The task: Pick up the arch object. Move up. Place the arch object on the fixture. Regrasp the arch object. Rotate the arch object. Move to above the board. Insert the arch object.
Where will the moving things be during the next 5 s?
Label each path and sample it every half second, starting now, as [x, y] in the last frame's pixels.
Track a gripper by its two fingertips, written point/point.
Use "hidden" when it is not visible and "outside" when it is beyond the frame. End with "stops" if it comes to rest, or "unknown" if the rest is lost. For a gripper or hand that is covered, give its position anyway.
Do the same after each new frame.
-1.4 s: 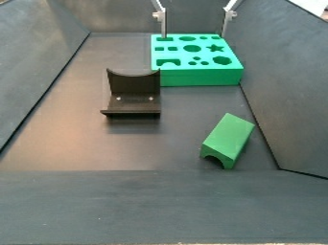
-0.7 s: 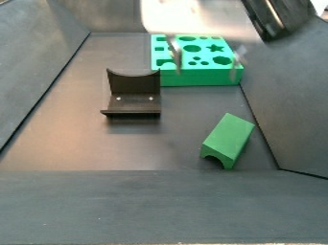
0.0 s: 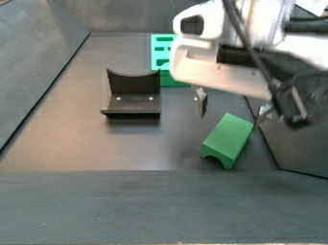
green arch block: [228, 141] [228, 141] [228, 141] [227, 141] [227, 140] [227, 140] [230, 132] [234, 120] [240, 102] [246, 85] [246, 59]
gripper: [204, 116]/[250, 128] [205, 125]/[249, 138] [208, 129]/[251, 142] [217, 135]/[242, 143] [218, 135]/[237, 140] [218, 136]/[237, 142] [220, 127]/[240, 133] [223, 115]/[244, 121] [226, 100]/[248, 107] [231, 83]/[256, 90] [238, 59]/[264, 65]

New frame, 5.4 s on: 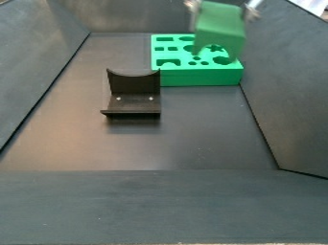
green arch block: [219, 30] [189, 10] [169, 15] [150, 19] [136, 25] [131, 31] [134, 57] [133, 78] [132, 85] stops
gripper: [204, 31]/[228, 35] [175, 10]/[197, 14] [152, 2]/[174, 6] [138, 22]/[158, 25] [125, 23]/[145, 24] [122, 22]/[141, 23] [125, 50]/[142, 50] [125, 78]/[141, 78] [124, 79]/[140, 80] [111, 65]/[148, 66] [105, 38]/[147, 38]

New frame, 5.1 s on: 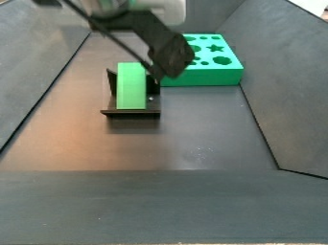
green arch block: [131, 86] [131, 86] [131, 86] [131, 86] [131, 86] [131, 86] [131, 86] [131, 86] [131, 86] [133, 86] [143, 76]
gripper: [105, 34]/[147, 34] [107, 7]/[149, 5] [107, 9]/[149, 5] [107, 11]/[150, 6] [107, 11]/[151, 6] [107, 8]/[153, 6] [106, 6]/[153, 4] [112, 35]/[155, 32] [116, 63]/[155, 60] [117, 83]/[153, 80] [135, 74]/[152, 72]

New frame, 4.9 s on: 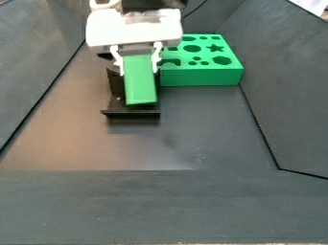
green arch block: [139, 80] [159, 58] [184, 27] [222, 0] [214, 4] [208, 8] [213, 10] stops
gripper: [131, 78]/[148, 76] [149, 56]/[168, 54] [172, 25]/[193, 24] outside outside outside outside outside outside outside outside

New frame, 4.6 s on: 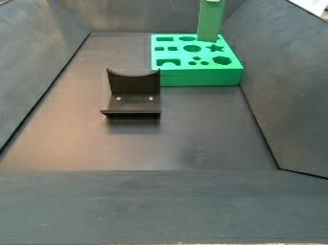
green arch block: [211, 10] [212, 9] [212, 9] [213, 14] [212, 24] [211, 37] [207, 63] [203, 81] stops
gripper: outside outside outside outside outside [219, 32]/[200, 32] [214, 59]/[197, 59] [210, 78]/[194, 78] [217, 77]/[187, 78] [223, 61]/[184, 60] [226, 48]/[187, 50]

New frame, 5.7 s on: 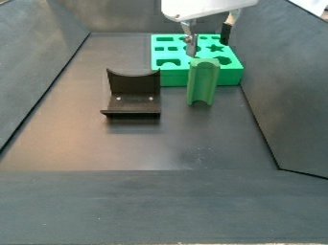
green arch block: [203, 81] [203, 81] [203, 81] [203, 81] [203, 81] [203, 81] [203, 81] [203, 81] [204, 80] [206, 76] [210, 65]
gripper: [220, 44]/[193, 55] [214, 42]/[199, 57] [208, 41]/[206, 58] [201, 41]/[214, 59] [195, 42]/[221, 58] [190, 43]/[226, 55] [187, 46]/[228, 53] [187, 49]/[228, 50] [187, 66]/[225, 67] [195, 81]/[211, 81] [202, 59]/[219, 60]

